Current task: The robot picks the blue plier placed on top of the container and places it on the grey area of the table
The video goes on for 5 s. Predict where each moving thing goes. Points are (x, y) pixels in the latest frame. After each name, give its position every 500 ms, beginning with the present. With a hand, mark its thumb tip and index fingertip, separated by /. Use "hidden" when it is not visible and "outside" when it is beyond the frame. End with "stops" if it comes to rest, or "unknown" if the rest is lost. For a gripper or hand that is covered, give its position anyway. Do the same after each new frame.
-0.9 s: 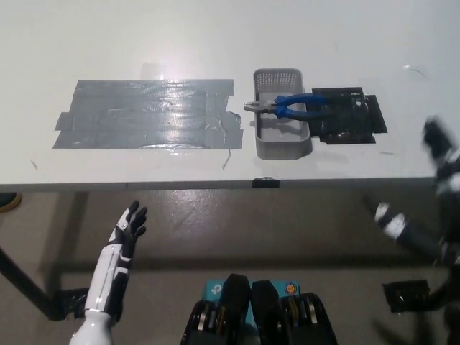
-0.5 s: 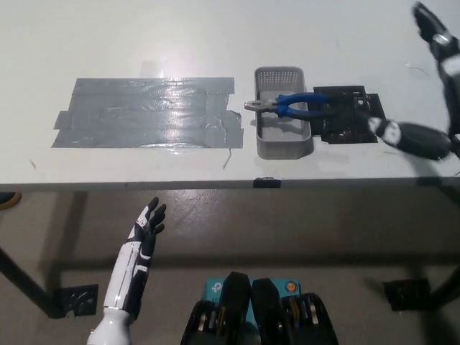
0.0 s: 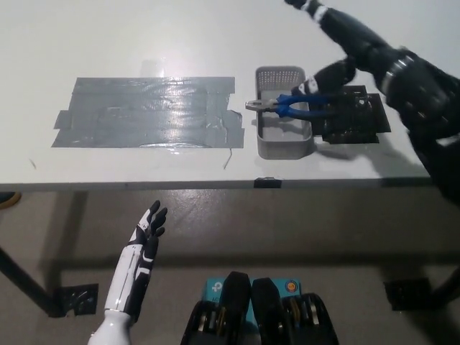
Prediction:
blue-handled pliers: (291, 106) (291, 106) (291, 106) (291, 106) (291, 106) (294, 106) (298, 103) (308, 68) (284, 44) (193, 78) (186, 121)
left robot hand: (154, 236)/(157, 201) (155, 241)/(156, 206) (154, 246)/(154, 210) (153, 249)/(153, 213) (154, 250)/(153, 214) (153, 249)/(153, 213) (152, 245)/(153, 209) (151, 242)/(152, 206) (151, 241)/(153, 205) (152, 241)/(153, 205) (158, 242)/(160, 207)
right robot hand: (293, 92)/(283, 0) (267, 103)/(254, 35) (272, 122)/(261, 62) (277, 136)/(264, 82) (279, 139)/(263, 88) (281, 133)/(266, 93) (280, 123)/(273, 91) (289, 88)/(282, 58) (267, 66)/(256, 35) (178, 100)/(164, 70) (166, 142)/(157, 112)

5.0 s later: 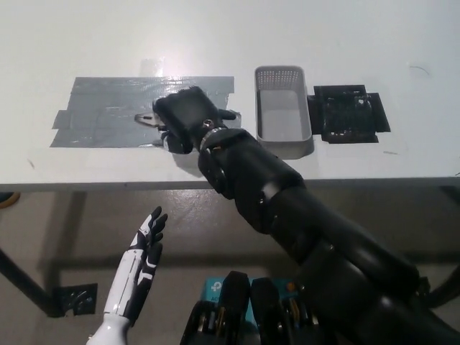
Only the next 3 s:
blue-handled pliers: (186, 121) (202, 127) stops
left robot hand: (158, 242)/(160, 207) (158, 244)/(160, 208) (157, 246)/(159, 210) (157, 243)/(159, 208) (162, 226)/(163, 194) (164, 203)/(166, 171) (149, 215)/(153, 182)
right robot hand: (166, 142)/(157, 112) (180, 160)/(165, 94) (148, 47)/(160, 27) (191, 43)/(206, 0) (310, 134)/(328, 47) (375, 218)/(423, 123) (328, 249)/(382, 181)

